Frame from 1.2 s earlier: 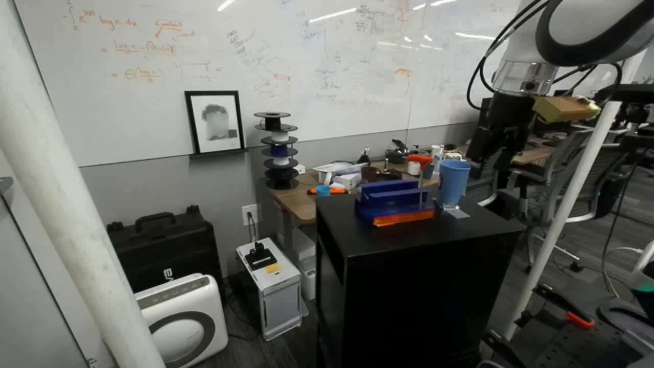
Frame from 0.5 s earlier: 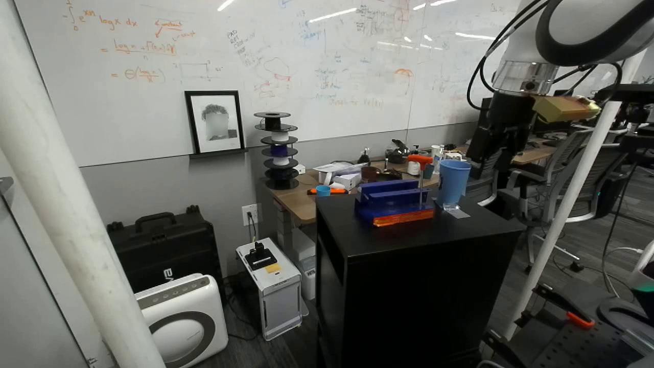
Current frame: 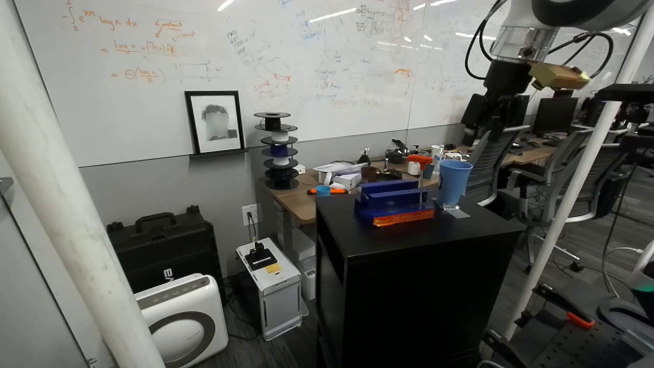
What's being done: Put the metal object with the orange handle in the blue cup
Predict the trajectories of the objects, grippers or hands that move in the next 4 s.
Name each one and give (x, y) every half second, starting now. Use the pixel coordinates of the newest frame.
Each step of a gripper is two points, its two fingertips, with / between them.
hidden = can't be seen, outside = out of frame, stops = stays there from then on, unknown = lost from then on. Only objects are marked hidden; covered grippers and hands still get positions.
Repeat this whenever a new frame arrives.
metal T-handle key with orange handle: (421, 176) (421, 176) (421, 176) (421, 176) (423, 170) (426, 149) (439, 115) (460, 122) (451, 161)
gripper: (491, 143)/(467, 147) (453, 131)/(430, 131) (430, 157)/(407, 156) (426, 177)/(414, 177) (428, 172)/(424, 171) (428, 150)/(424, 150) (444, 114)/(440, 114) (468, 118)/(464, 119) (459, 145)/(453, 145)

